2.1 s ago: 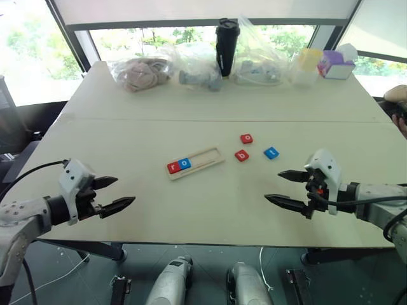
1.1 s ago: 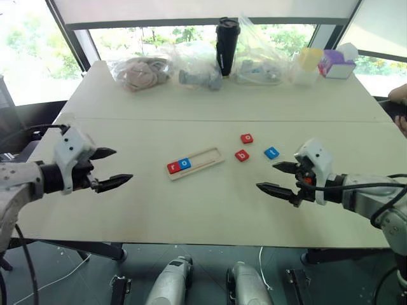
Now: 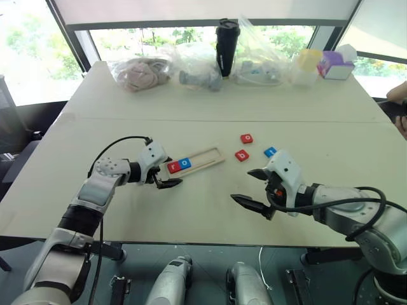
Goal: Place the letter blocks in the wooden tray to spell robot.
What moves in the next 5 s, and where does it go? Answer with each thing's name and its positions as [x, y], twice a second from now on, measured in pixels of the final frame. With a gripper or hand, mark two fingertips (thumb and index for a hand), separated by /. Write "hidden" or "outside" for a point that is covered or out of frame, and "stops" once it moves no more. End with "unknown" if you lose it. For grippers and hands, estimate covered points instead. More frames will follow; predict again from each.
wooden tray: [195, 163] [197, 173] [197, 188] stops
red letter r block: [173, 168] [175, 176] [173, 187] [170, 189] stops
blue letter o block: [184, 164] [186, 173] [186, 186] [183, 188] stops
red letter b block: [242, 155] [242, 155] [241, 155] [237, 154] [236, 154] [256, 140] [263, 160] [256, 182] stops
left gripper: [172, 159]/[183, 180] [174, 168]/[180, 188] [173, 177]/[173, 201] [161, 172]/[165, 199] [145, 155]/[159, 178] [153, 159]/[166, 184] [164, 159]/[176, 185] [168, 158]/[179, 184] [172, 163]/[181, 192] [174, 167]/[182, 196] [173, 168]/[182, 196]
right gripper: [247, 172]/[230, 195] [252, 170]/[235, 193] [265, 160]/[245, 178] [259, 152]/[239, 166] [241, 145]/[227, 157] [259, 136]/[249, 142] [267, 159]/[256, 162] [272, 171]/[255, 176] [270, 166]/[257, 183] [263, 167]/[255, 189] [259, 171]/[252, 189]
human hand: [404, 117]/[397, 116] [403, 116]/[396, 116] [403, 116]/[396, 116] [395, 113]/[389, 112] stops

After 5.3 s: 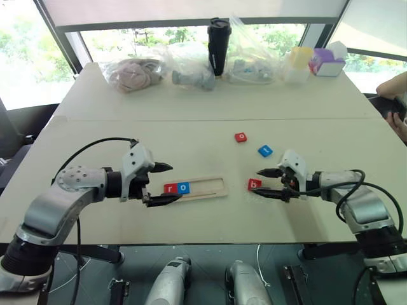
red letter b block: [254, 184] [247, 176] [238, 166] [208, 176] [195, 186] stops
red letter o block: [240, 137] [239, 137] [237, 137] [238, 137] [238, 137] hidden hidden [240, 137] [240, 137] [251, 136] [266, 136]
left gripper: [173, 168]/[182, 195] [163, 168]/[172, 195] [149, 169]/[160, 196] [143, 172]/[155, 198] [146, 172]/[158, 199] [148, 170]/[160, 197] [150, 169]/[162, 196] [157, 156]/[171, 183] [161, 142]/[176, 167] [165, 137]/[180, 162] [169, 135]/[184, 160]
right gripper: [256, 173]/[251, 189] [251, 167]/[245, 184] [243, 161]/[240, 173] [212, 170]/[211, 183] [198, 179]/[198, 193] [201, 161]/[198, 178] [204, 143]/[198, 164] [233, 103]/[216, 119] [243, 126]/[224, 133] [256, 131]/[239, 135] [270, 133]/[256, 135]

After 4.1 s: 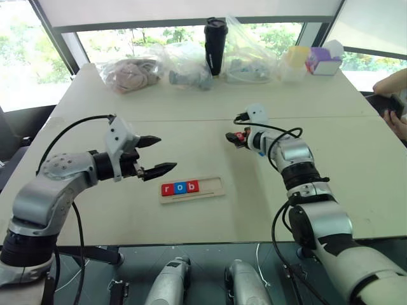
red letter o block: [240, 137] [254, 136] [269, 135] [271, 160] [261, 182] [258, 185] [258, 185] [255, 182] [235, 174] [222, 178] [209, 183]
left gripper: [162, 139]/[177, 164] [166, 137]/[181, 162] [170, 135]/[185, 160] [174, 138]/[187, 163] [178, 139]/[190, 164] [177, 146]/[187, 172] [177, 165]/[183, 195] [176, 173]/[184, 201] [162, 179]/[170, 206] [161, 176]/[171, 203] [161, 173]/[172, 201]
right gripper: [245, 130]/[226, 135] [259, 132]/[243, 135] [273, 133]/[259, 135] [275, 158]/[262, 159] [272, 173]/[257, 174] [290, 149]/[268, 162] [264, 171]/[254, 191] [256, 176]/[250, 190] [236, 167]/[232, 181] [222, 172]/[220, 185] [208, 176]/[208, 190]

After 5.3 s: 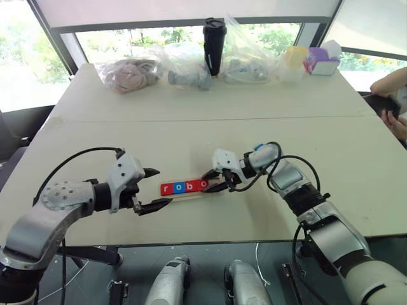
blue letter t block: [261, 150] [263, 150] [262, 150] [260, 149] [264, 146] [266, 153] [260, 168] [254, 182] [256, 182] [254, 182] [230, 182]
left gripper: [160, 172]/[173, 199] [164, 161]/[178, 187] [170, 148]/[185, 174] [178, 138]/[192, 164] [180, 138]/[194, 164] [179, 149]/[192, 176] [180, 156]/[190, 183] [181, 163]/[188, 191] [178, 168]/[185, 197] [173, 170]/[181, 199] [164, 170]/[171, 199]
right gripper: [202, 177]/[202, 191] [236, 140]/[224, 153] [266, 117]/[245, 129] [268, 139]/[250, 148] [269, 142]/[256, 147] [272, 148]/[258, 151] [270, 150]/[252, 159] [267, 152]/[246, 167] [262, 164]/[257, 187] [257, 172]/[256, 190] [232, 176]/[232, 189]

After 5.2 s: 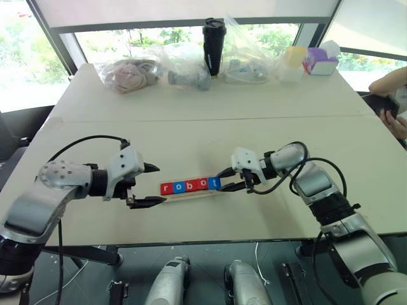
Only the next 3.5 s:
left gripper: [160, 170]/[167, 199] [161, 168]/[168, 197] [161, 167]/[169, 196] [162, 166]/[170, 194] [163, 164]/[170, 193] [167, 162]/[172, 192] [169, 163]/[175, 192] [146, 177]/[157, 202]
right gripper: [216, 176]/[217, 189] [215, 175]/[216, 188] [215, 173]/[216, 187] [216, 172]/[217, 188] [216, 162]/[218, 188] [223, 152]/[222, 179] [218, 155]/[218, 181] [235, 149]/[231, 176]

